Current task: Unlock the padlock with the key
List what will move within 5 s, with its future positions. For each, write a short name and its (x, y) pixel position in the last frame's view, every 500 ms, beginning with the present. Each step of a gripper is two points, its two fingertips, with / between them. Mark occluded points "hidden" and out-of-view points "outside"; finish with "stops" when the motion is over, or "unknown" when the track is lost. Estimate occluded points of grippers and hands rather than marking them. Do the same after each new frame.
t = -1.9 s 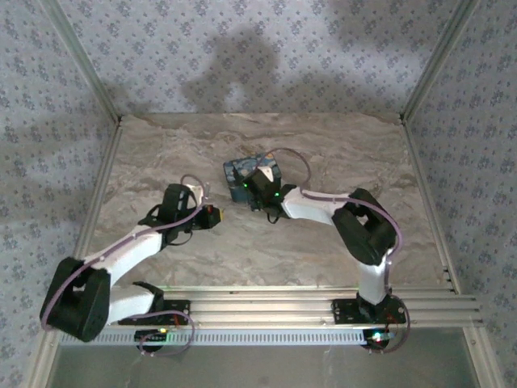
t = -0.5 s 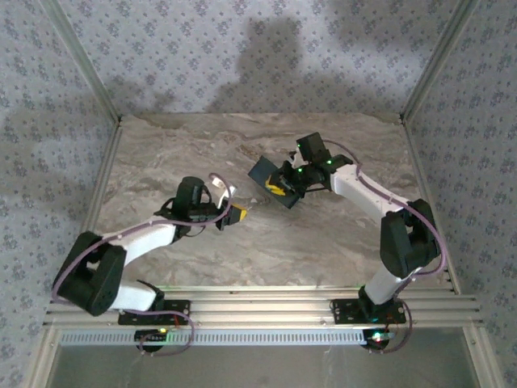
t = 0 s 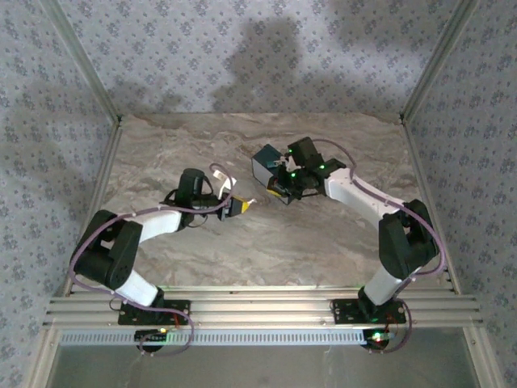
blue Starry Night box: (277, 174) (277, 174) (274, 173) (259, 174) (242, 184) (242, 187) (244, 187) (249, 188) (265, 192) stops
small silver key: (251, 201) (242, 201) (240, 205) (234, 208) (218, 211) (211, 210) (207, 212) (206, 214) (212, 214) (214, 216) (210, 220)
small padlock: (279, 162) hidden hidden hidden (243, 172) (240, 177) hidden hidden hidden hidden hidden
robot's left gripper: (247, 205)/(247, 205) (239, 205)/(239, 205) (237, 208)/(237, 208) (233, 211)/(233, 211) (212, 215)/(213, 215) (208, 214)/(209, 214) (204, 216)/(204, 216) (202, 218)/(203, 218) (209, 220)/(209, 220) (212, 221)/(212, 221) (208, 224)/(208, 224)
robot's right gripper: (268, 189)/(268, 189) (270, 167)/(290, 169) (272, 172)/(294, 160) (263, 182)/(276, 167) (240, 206)/(253, 186) (239, 190)/(264, 175) (233, 200)/(257, 188) (252, 197)/(267, 183) (272, 216)/(284, 192) (260, 224)/(280, 202) (244, 223)/(262, 220)

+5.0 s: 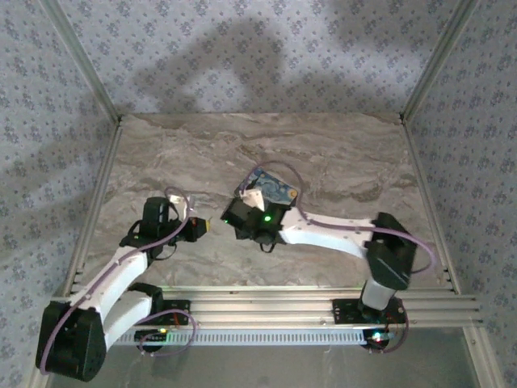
blue Starry Night box: (266, 196) (267, 192) (267, 190) (267, 188) stops
small silver key: (210, 220) (217, 227) (219, 226) (221, 226) (221, 226) (221, 226) (225, 226) (243, 221) (250, 214) (254, 208) (256, 206)
robot's left gripper: (208, 224)/(208, 224) (214, 231)/(214, 231) (218, 231)/(218, 231) (218, 230)/(218, 230) (218, 230)/(218, 230) (219, 230)/(219, 230) (222, 228)/(222, 228) (240, 221)/(240, 221) (248, 217)/(248, 217) (251, 212)/(251, 212) (253, 208)/(253, 208)
robot's right gripper: (243, 224)/(262, 220) (266, 219)/(283, 221) (244, 215)/(263, 214) (251, 210)/(266, 211) (254, 204)/(266, 205) (261, 201)/(269, 202) (260, 200)/(264, 200) stops

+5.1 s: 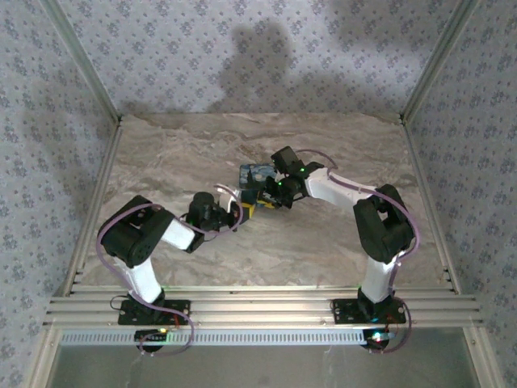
blue Starry Night box: (266, 184) (266, 184) (267, 184) (267, 184) (267, 184) (267, 184) (267, 186) (267, 188) (270, 194) (271, 198) (271, 199)
small silver key: (256, 205) (256, 211) (257, 208) (259, 207) (260, 206) (261, 206) (261, 207) (261, 209) (263, 219) (264, 225) (265, 228)
robot's left gripper: (252, 208)/(252, 208) (253, 216)/(253, 216) (254, 210)/(254, 210) (256, 209)/(256, 209) (258, 209)/(258, 209) (258, 209)/(259, 209) (259, 209)/(259, 209) (258, 210)/(258, 210) (259, 221)/(259, 221) (262, 228)/(262, 228) (263, 230)/(263, 231)
robot's right gripper: (261, 201)/(264, 203) (261, 197)/(264, 199) (261, 199)/(264, 200) (262, 199)/(265, 201) (263, 199)/(266, 201) (263, 200)/(266, 201) (262, 202)/(264, 204) (259, 202)/(265, 205) (258, 216)/(274, 224) (269, 221)/(282, 229) (265, 217)/(277, 227)

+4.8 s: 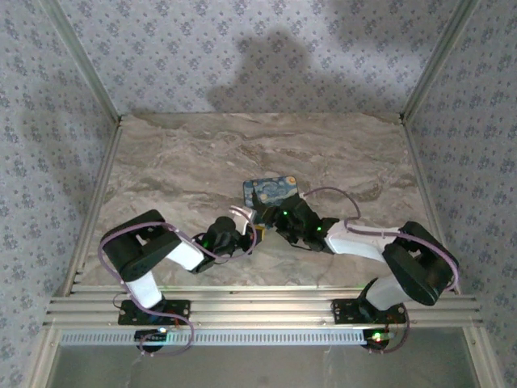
robot's right gripper: (266, 217)/(278, 227) (266, 219)/(277, 229) (265, 220)/(267, 222) (267, 222)/(268, 222) (265, 220)/(276, 231) (267, 217)/(279, 228) (262, 219)/(273, 230) (261, 220)/(268, 228) (267, 226)/(271, 229) (271, 228)/(276, 230) (286, 231)/(291, 230)

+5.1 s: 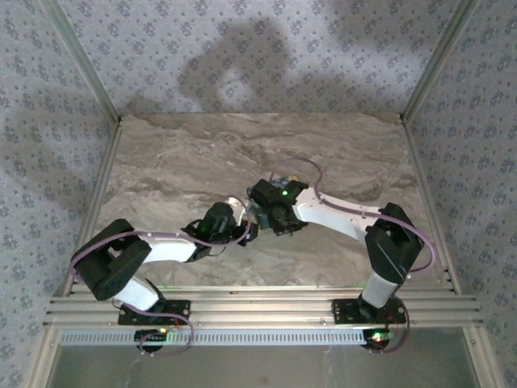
blue Starry Night box: (275, 202) (274, 202) (273, 202) (272, 202) (260, 201) (257, 200) (257, 202) (253, 201) stops
robot's left gripper: (254, 225)/(259, 227) (247, 222)/(252, 223) (238, 213)/(243, 213) (231, 217)/(235, 217) (228, 222)/(232, 222) stops
robot's right gripper: (286, 227)/(291, 226) (284, 227)/(288, 224) (273, 223)/(276, 219) (279, 219)/(282, 215) (267, 223)/(268, 219) (262, 221)/(265, 216) (256, 224)/(259, 220) (255, 227)/(258, 224) (259, 231)/(262, 228) (254, 225)/(255, 221) (257, 224)/(258, 220)

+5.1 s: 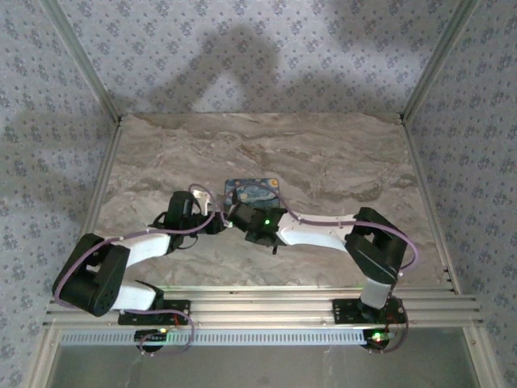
robot's left gripper: (227, 219)/(230, 219) (217, 213)/(220, 213) (219, 212)/(223, 210) (219, 210)/(223, 209) (222, 214)/(225, 214) (229, 221)/(232, 220) (238, 222)/(241, 219) (238, 220)/(241, 218) (241, 219)/(243, 216) stops

